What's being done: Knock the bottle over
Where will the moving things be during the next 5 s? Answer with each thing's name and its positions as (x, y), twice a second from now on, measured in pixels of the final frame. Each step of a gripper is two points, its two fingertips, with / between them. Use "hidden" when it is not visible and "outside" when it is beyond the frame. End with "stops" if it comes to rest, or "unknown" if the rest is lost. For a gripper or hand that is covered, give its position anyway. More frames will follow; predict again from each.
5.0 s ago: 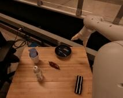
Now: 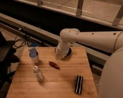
robot's right gripper: (58, 59)/(59, 60) (54, 60)/(54, 61) (47, 61)/(48, 61) (46, 61)/(47, 61) (45, 60)/(46, 61) (43, 64)/(44, 64) (44, 69)/(44, 70) (45, 69)/(45, 70) (45, 69)/(46, 69) (44, 68)/(45, 69) (37, 69)/(38, 70)

